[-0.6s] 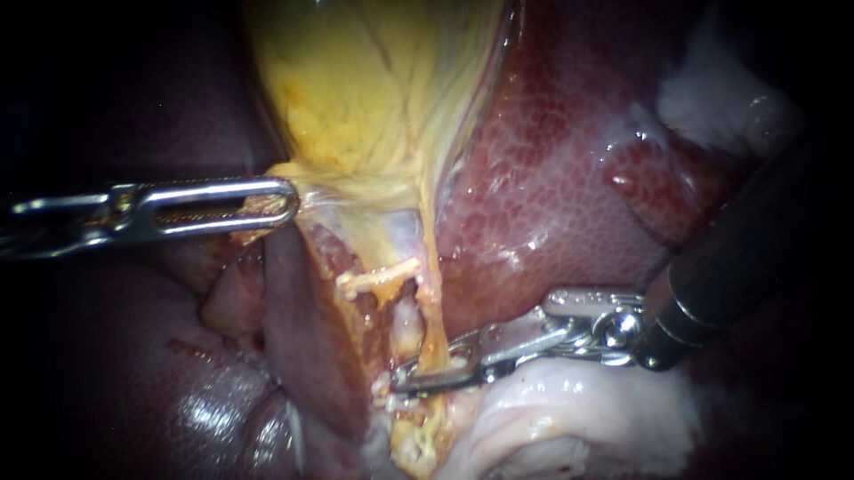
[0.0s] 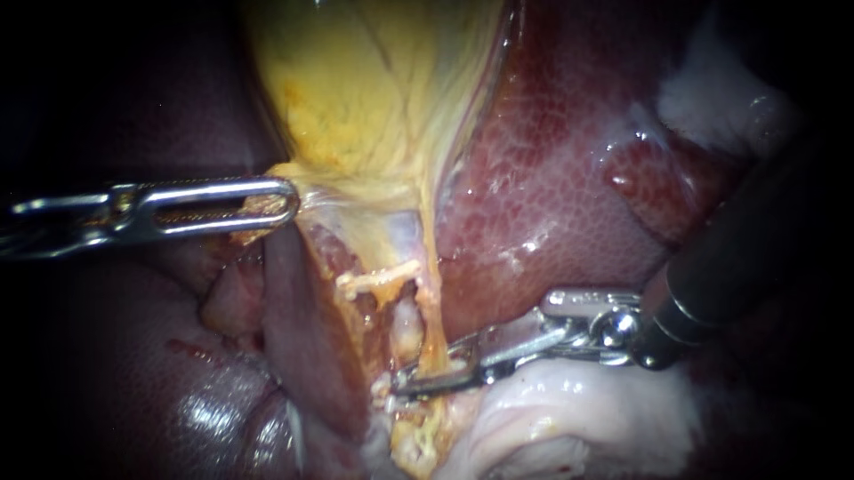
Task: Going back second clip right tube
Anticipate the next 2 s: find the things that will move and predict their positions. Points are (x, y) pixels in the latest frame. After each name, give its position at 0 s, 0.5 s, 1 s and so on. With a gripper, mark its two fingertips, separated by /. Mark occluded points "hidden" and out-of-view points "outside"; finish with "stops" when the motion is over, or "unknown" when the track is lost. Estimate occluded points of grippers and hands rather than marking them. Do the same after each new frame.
white surgical clip: (432, 372) (438, 352) stops
yellow gallbladder: (379, 99) (379, 99) (380, 101) (385, 103) (404, 102)
left gripper: (296, 196)/(292, 207) (296, 197)/(292, 208) (299, 203)/(295, 213) (313, 211)/(309, 222) (370, 232)/(365, 242)
right gripper: (398, 373)/(396, 392) (398, 341)/(403, 397) (464, 287)/(471, 354) (517, 244)/(525, 321) (514, 246)/(522, 325)

